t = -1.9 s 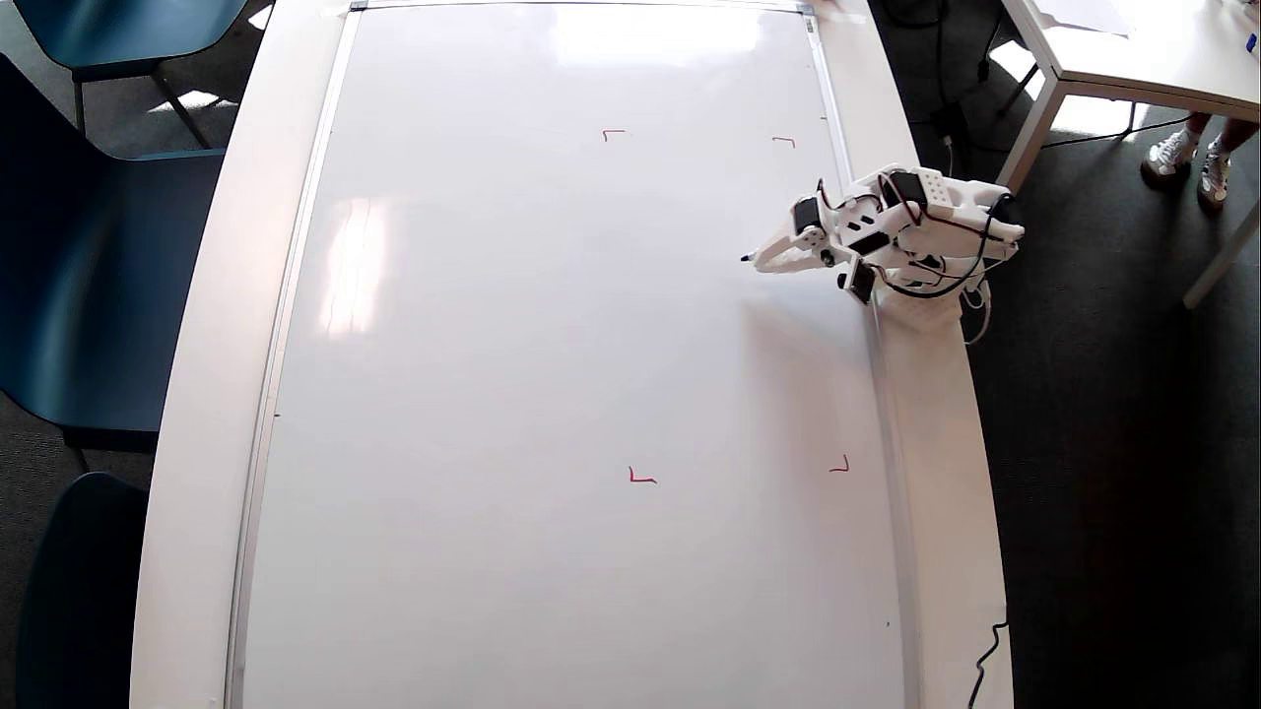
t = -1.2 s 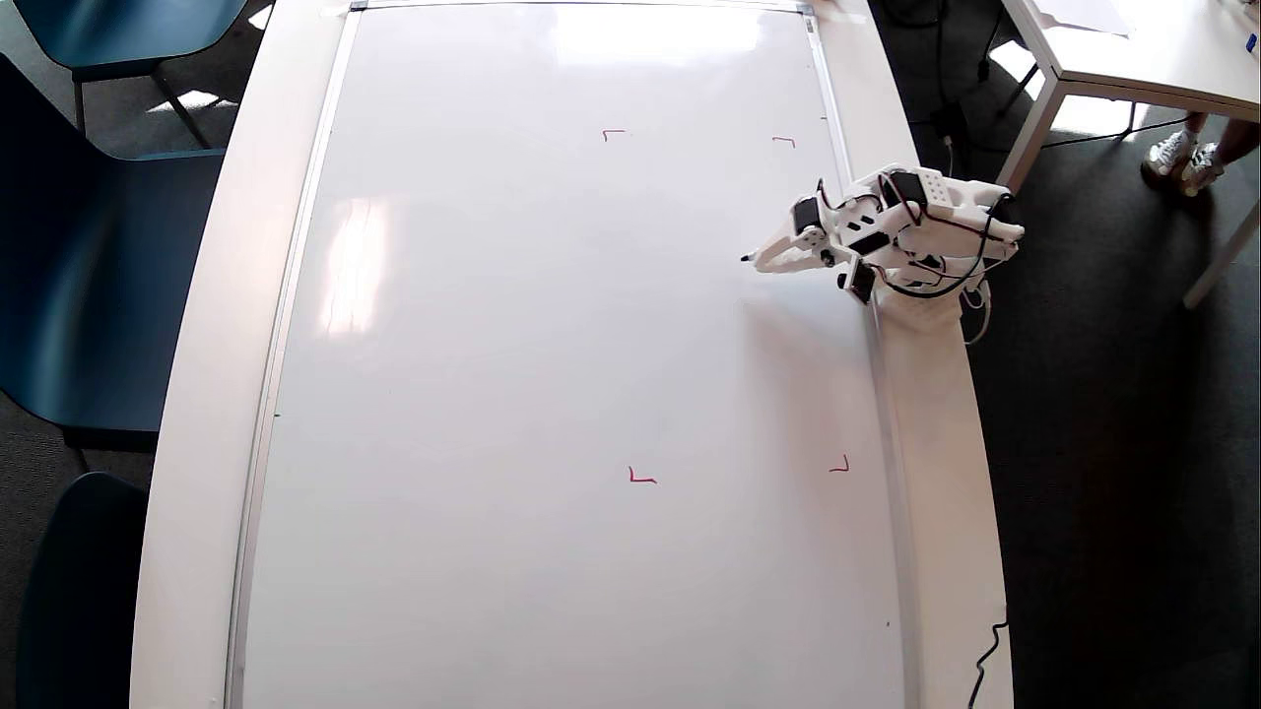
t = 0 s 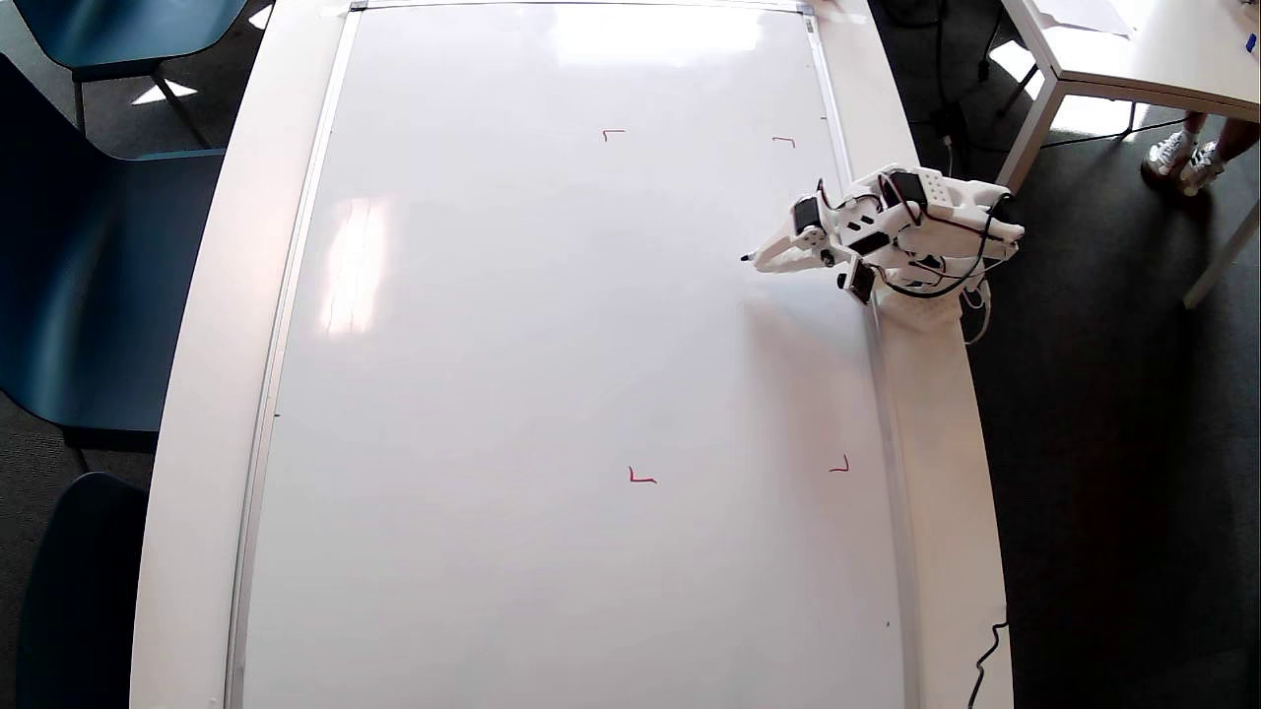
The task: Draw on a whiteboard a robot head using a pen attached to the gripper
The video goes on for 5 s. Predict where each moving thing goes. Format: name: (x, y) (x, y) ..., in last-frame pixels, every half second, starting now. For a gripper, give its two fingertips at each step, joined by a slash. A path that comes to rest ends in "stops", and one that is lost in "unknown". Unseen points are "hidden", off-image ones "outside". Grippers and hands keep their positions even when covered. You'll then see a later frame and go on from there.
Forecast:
white marker pen with blue end: (790, 236) (766, 203) (749, 230) (695, 302) (650, 361) (642, 372) (655, 369) (699, 362) (747, 353) (761, 323) (759, 276)
gripper: (753, 266)/(753, 266) (741, 252)/(741, 252) (737, 297)/(737, 297) (658, 366)/(658, 365) (676, 423)/(675, 423) (658, 432)/(658, 432) (678, 427)/(678, 427) (735, 405)/(734, 405) (784, 394)/(784, 394) (787, 371)/(787, 371) (781, 322)/(781, 322)

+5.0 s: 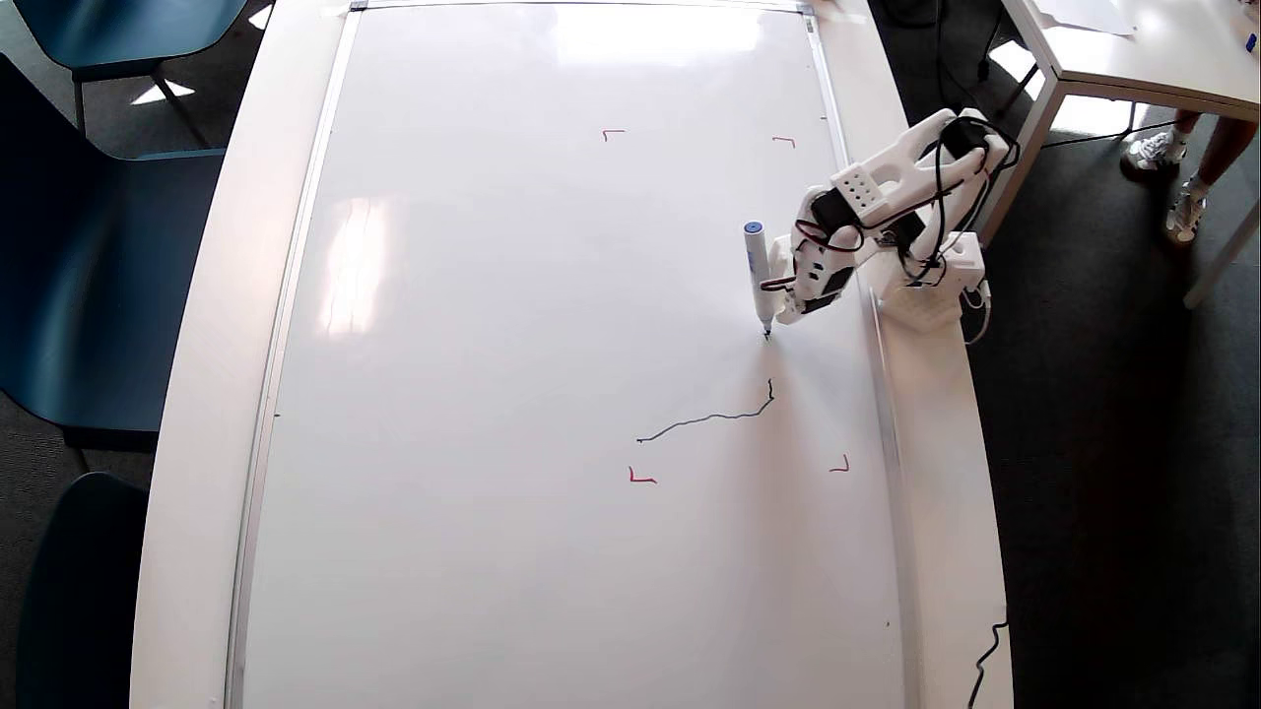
white marker pen with blue end: (759, 276) (753, 226) (735, 196) (717, 166) (667, 162) (630, 189) (630, 271) (638, 334) (647, 374) (659, 333) (655, 331)
gripper: (781, 322)/(781, 322) (773, 277)/(773, 277) (772, 232)/(772, 232) (749, 204)/(749, 204) (673, 212)/(673, 212) (640, 237)/(640, 237) (649, 334)/(649, 334) (656, 423)/(656, 423) (669, 442)/(669, 442) (684, 376)/(684, 376) (679, 381)/(679, 381)

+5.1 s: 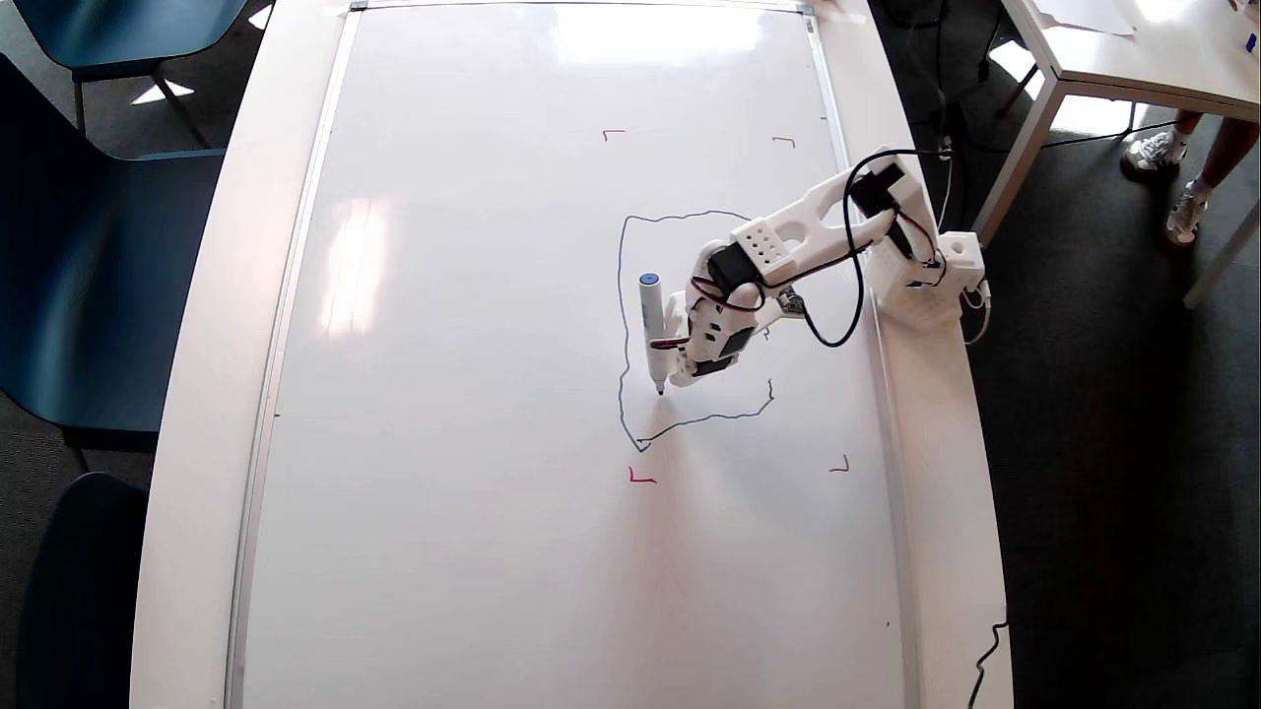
white marker pen with blue end: (654, 331) (660, 341) (652, 311) (674, 310) (688, 321) (677, 322) (661, 311) (663, 260) (667, 254) (668, 256) (652, 258)
gripper: (679, 385)/(679, 385) (687, 392)/(687, 392) (679, 364)/(679, 364) (706, 341)/(706, 341) (716, 372)/(715, 372) (698, 387)/(698, 387) (675, 379)/(675, 379) (678, 304)/(678, 304) (688, 309)/(687, 309) (690, 309)/(690, 310) (666, 315)/(666, 315)

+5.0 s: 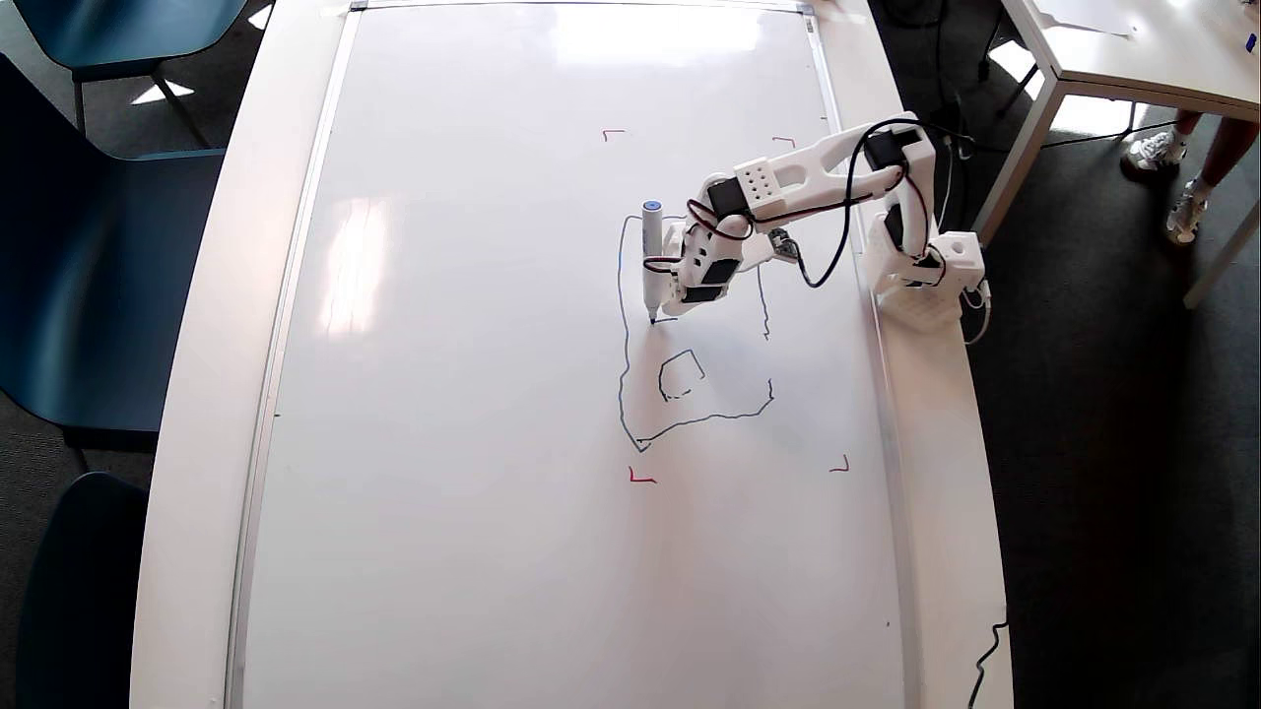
white marker pen with blue end: (652, 258) (644, 226) (659, 219) (676, 232) (674, 238) (693, 255) (705, 273) (703, 279) (698, 271) (693, 263) (707, 258)
gripper: (666, 315)/(666, 315) (658, 279)/(658, 279) (682, 271)/(682, 271) (698, 292)/(698, 292) (699, 303)/(698, 303) (715, 307)/(715, 307) (725, 327)/(725, 327) (728, 336)/(728, 336) (723, 339)/(722, 339) (709, 316)/(709, 316) (729, 311)/(729, 311)

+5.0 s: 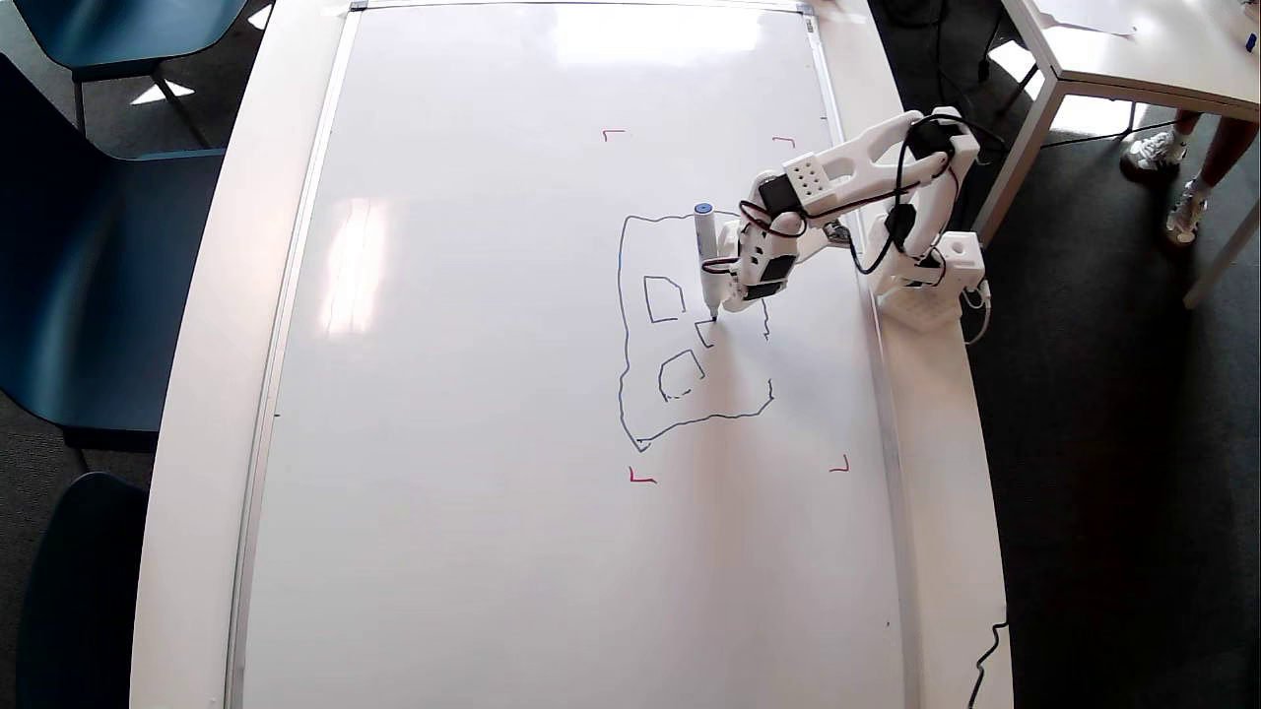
white marker pen with blue end: (707, 258) (723, 276) (717, 282) (699, 256) (681, 231) (650, 225) (625, 238) (613, 248) (593, 251) (580, 264) (574, 261)
gripper: (729, 311)/(729, 311) (745, 325)/(744, 325) (736, 333)/(736, 333) (728, 336)/(728, 336) (713, 289)/(712, 289) (651, 281)/(651, 281) (640, 296)/(640, 296) (630, 303)/(629, 303) (599, 309)/(599, 309) (598, 330)/(598, 330) (570, 313)/(570, 313)

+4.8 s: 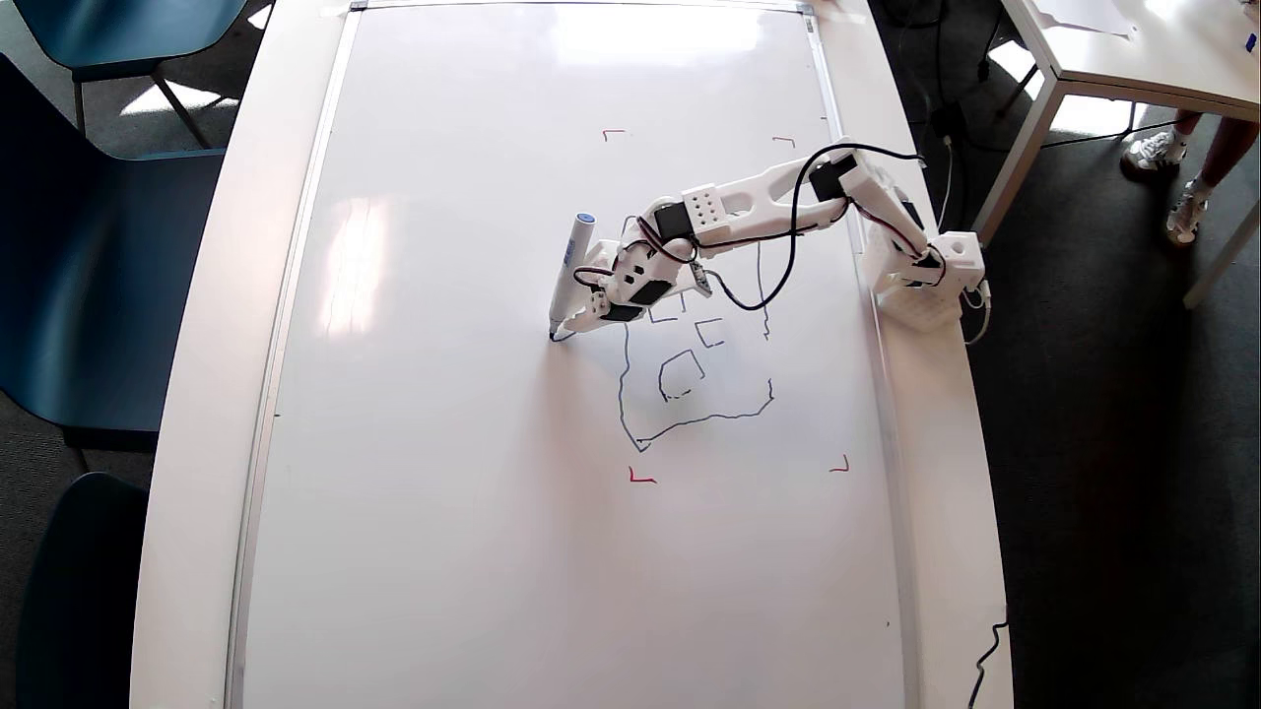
white marker pen with blue end: (569, 274) (581, 242) (585, 218) (588, 194) (634, 147) (721, 122) (821, 104) (895, 57) (947, 73) (960, 88) (962, 87)
gripper: (575, 331)/(575, 331) (592, 300)/(592, 300) (605, 309)/(605, 309) (575, 264)/(575, 264) (599, 212)/(599, 212) (691, 157)/(691, 157) (769, 134)/(769, 134) (911, 53)/(911, 53) (1023, 74)/(1023, 74) (1027, 83)/(1027, 82) (1028, 85)/(1027, 85)

